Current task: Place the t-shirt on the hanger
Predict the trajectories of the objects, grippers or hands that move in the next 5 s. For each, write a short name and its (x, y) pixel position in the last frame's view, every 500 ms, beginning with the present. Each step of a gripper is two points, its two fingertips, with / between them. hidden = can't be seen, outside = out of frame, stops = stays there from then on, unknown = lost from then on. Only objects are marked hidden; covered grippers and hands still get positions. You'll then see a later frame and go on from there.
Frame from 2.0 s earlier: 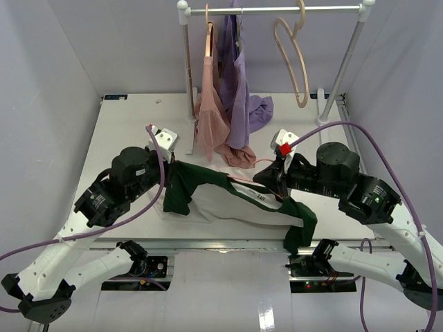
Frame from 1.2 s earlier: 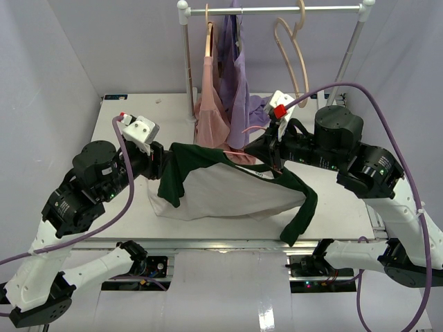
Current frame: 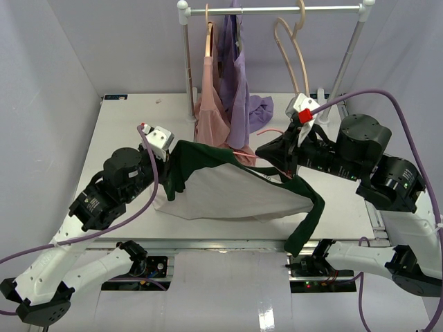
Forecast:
green and white t-shirt: (234, 187) (230, 186) (229, 189) (232, 195) (232, 200) (232, 203) (232, 202) (233, 202) (235, 201) (234, 199) (227, 193)
pink wire hanger: (256, 162) (255, 167) (252, 172) (250, 169) (241, 174) (236, 178) (238, 179) (237, 177) (237, 175) (234, 170) (226, 163)
robot's left gripper: (175, 158)/(175, 158) (162, 149)/(162, 149) (159, 148)/(159, 148) (157, 140)/(173, 150) (195, 145)/(203, 163) (209, 163)/(212, 177) (213, 185)/(213, 185) (207, 173)/(210, 189) (213, 188)/(213, 188) (209, 183)/(209, 183) (198, 176)/(198, 177)
robot's right gripper: (256, 150)/(256, 150) (257, 157)/(257, 157) (256, 169)/(256, 169) (246, 159)/(247, 159) (235, 162)/(235, 161) (235, 170)/(235, 170) (238, 168)/(238, 168) (234, 170)/(234, 170) (232, 168)/(232, 168) (236, 166)/(247, 151) (268, 158)/(279, 153)

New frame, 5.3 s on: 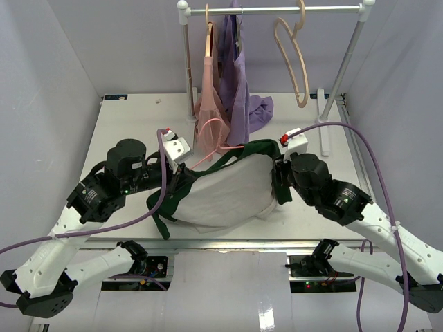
green and white t-shirt: (221, 190) (223, 190) (224, 190) (225, 191) (217, 197) (218, 200) (220, 203) (222, 205) (225, 203) (228, 202) (234, 201)
pink wire hanger: (221, 158) (218, 160) (216, 162) (217, 163) (220, 165) (223, 169) (227, 173) (231, 175) (234, 173) (236, 171) (243, 169)
robot's left gripper: (195, 175)/(195, 176) (194, 177)/(194, 178) (191, 180)/(192, 181) (190, 181)/(191, 181) (193, 184)/(193, 184) (199, 194)/(199, 194) (202, 193)/(203, 193) (206, 191)/(206, 191) (209, 190)/(209, 190) (207, 180)/(209, 187) (176, 154)/(187, 169)
robot's right gripper: (274, 166)/(285, 162) (278, 163)/(281, 162) (297, 146)/(297, 146) (299, 140)/(304, 139) (282, 143)/(298, 133) (257, 176)/(259, 157) (250, 177)/(250, 165) (235, 178)/(235, 172) (224, 181)/(223, 166) (221, 171)/(221, 170) (231, 164)/(231, 164)

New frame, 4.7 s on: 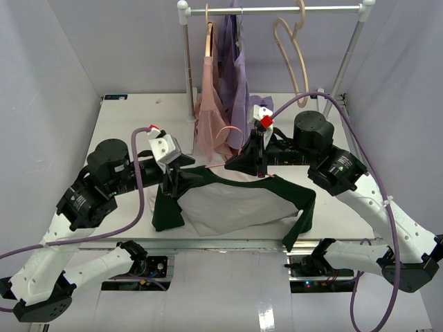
green and white t-shirt: (230, 202) (236, 201) (239, 201) (242, 201) (244, 199) (250, 200) (266, 207) (273, 205) (271, 180) (269, 159) (270, 152)
pink wire hanger: (237, 169) (247, 169) (253, 168) (259, 168) (262, 173) (271, 176) (295, 176) (304, 167) (295, 124) (291, 88) (298, 79)
robot's left gripper: (196, 161)/(203, 177) (173, 161)/(185, 172) (175, 166)/(185, 175) (178, 166)/(178, 166) (164, 152)/(164, 152) (161, 149)/(174, 155) (164, 146)/(181, 157) (196, 160)/(211, 179) (190, 160)/(208, 169) (192, 167)/(209, 174) (200, 176)/(217, 184)
robot's right gripper: (224, 165)/(224, 164) (238, 161)/(238, 161) (245, 160)/(245, 159) (248, 159)/(248, 159) (252, 163)/(253, 163) (255, 167)/(255, 166) (280, 163)/(280, 163) (298, 160)/(299, 160) (287, 111)/(287, 111) (292, 74)/(292, 74) (298, 72)/(299, 72)

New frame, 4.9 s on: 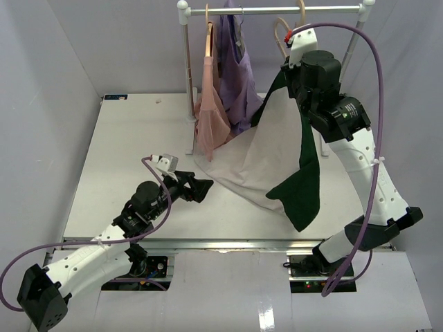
green and white t-shirt: (269, 154) (270, 144) (268, 133) (264, 128) (260, 115) (257, 113) (256, 112) (255, 112) (256, 103) (255, 110) (257, 109)
pink wire hanger: (296, 82) (294, 72) (286, 62) (282, 57) (275, 43) (270, 41) (268, 41) (268, 41) (268, 30) (266, 40) (268, 41)
robot's left gripper: (195, 174)/(212, 181) (206, 185)/(221, 196) (207, 185)/(223, 197) (209, 187)/(224, 199) (210, 189)/(225, 201) (212, 191)/(226, 203) (215, 192)/(228, 205) stops
robot's right gripper: (297, 74)/(297, 74) (296, 62)/(296, 62) (284, 55)/(285, 55) (278, 52)/(278, 52) (272, 36)/(272, 36) (268, 35)/(268, 35) (267, 36)/(268, 36) (267, 35)/(267, 35) (270, 21)/(270, 21) (265, 31)/(265, 31) (259, 34)/(273, 31)

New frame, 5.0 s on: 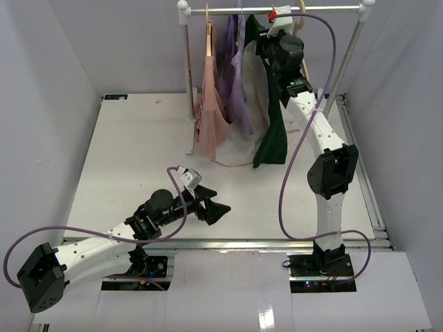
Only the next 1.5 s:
robot's left gripper: (217, 193)/(230, 207) (213, 191)/(228, 204) (212, 189)/(226, 203) (206, 183)/(221, 197)
robot's right gripper: (259, 34)/(272, 31) (277, 33)/(305, 28) (262, 137)/(287, 132) (260, 178)/(280, 171)

